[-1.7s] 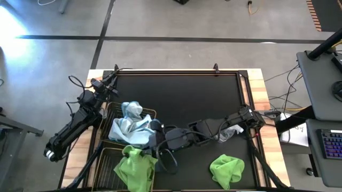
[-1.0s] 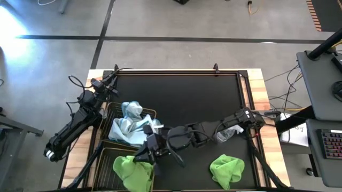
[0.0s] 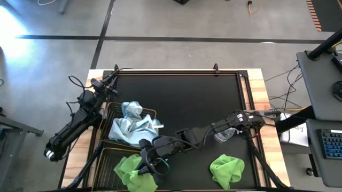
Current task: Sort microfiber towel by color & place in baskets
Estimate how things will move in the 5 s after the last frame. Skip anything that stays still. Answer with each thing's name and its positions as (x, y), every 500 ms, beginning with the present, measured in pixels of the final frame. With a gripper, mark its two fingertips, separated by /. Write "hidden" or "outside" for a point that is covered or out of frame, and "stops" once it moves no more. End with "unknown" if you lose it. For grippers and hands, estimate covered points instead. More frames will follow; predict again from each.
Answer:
right gripper: (135, 170)/(138, 174) (136, 166)/(140, 173) (139, 162)/(144, 171) (155, 158)/(159, 165) (176, 166)/(181, 172) (189, 179)/(195, 183) (196, 178)/(203, 183) (208, 172)/(216, 177) (217, 167)/(225, 174) (221, 167)/(229, 173) (223, 169)/(227, 172)

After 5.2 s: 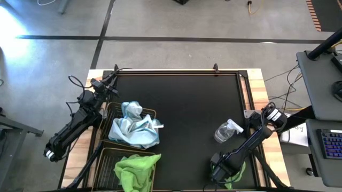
green microfiber towel: (229, 171) (227, 175) (205, 178) (183, 158) (167, 157) (152, 156) (141, 163) (130, 172) (132, 173) stops
right gripper: (224, 170)/(227, 172) (220, 174)/(222, 175) (204, 169)/(203, 171) (193, 161)/(193, 164) (175, 158)/(175, 160) (156, 155)/(157, 157) (145, 164)/(147, 166) (136, 175)/(137, 178) (138, 177)/(139, 179) (140, 178)/(142, 180) (140, 173)/(142, 176)

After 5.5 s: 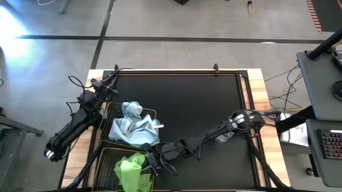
right gripper: (141, 169)/(142, 173) (137, 173)/(142, 182) (145, 171)/(149, 179) (150, 166)/(154, 173) (168, 161)/(171, 167) (180, 152)/(183, 158) (189, 142)/(192, 148) (198, 132)/(201, 138) (201, 132)/(201, 136) (210, 107)/(210, 111) (216, 103)/(216, 107)

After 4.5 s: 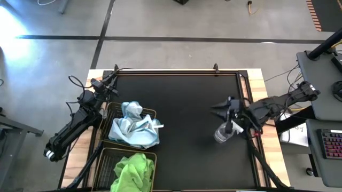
clear spray bottle: (227, 131) (227, 131) (227, 131) (227, 131) (226, 133) (226, 140) stops
right gripper: (210, 107)/(210, 111) (216, 103)/(216, 107) (222, 99)/(221, 103) (228, 96)/(227, 98) (225, 100)/(224, 103) (219, 111)/(219, 114) (219, 118)/(219, 121) (219, 123)/(220, 126) stops

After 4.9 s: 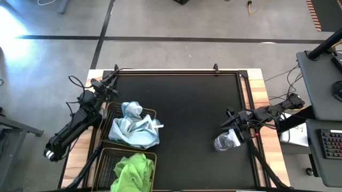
right gripper: (220, 126)/(221, 129) (220, 125)/(221, 128) (217, 113)/(218, 116) (219, 98)/(217, 100) (225, 85)/(223, 87) (237, 73)/(235, 75) stops

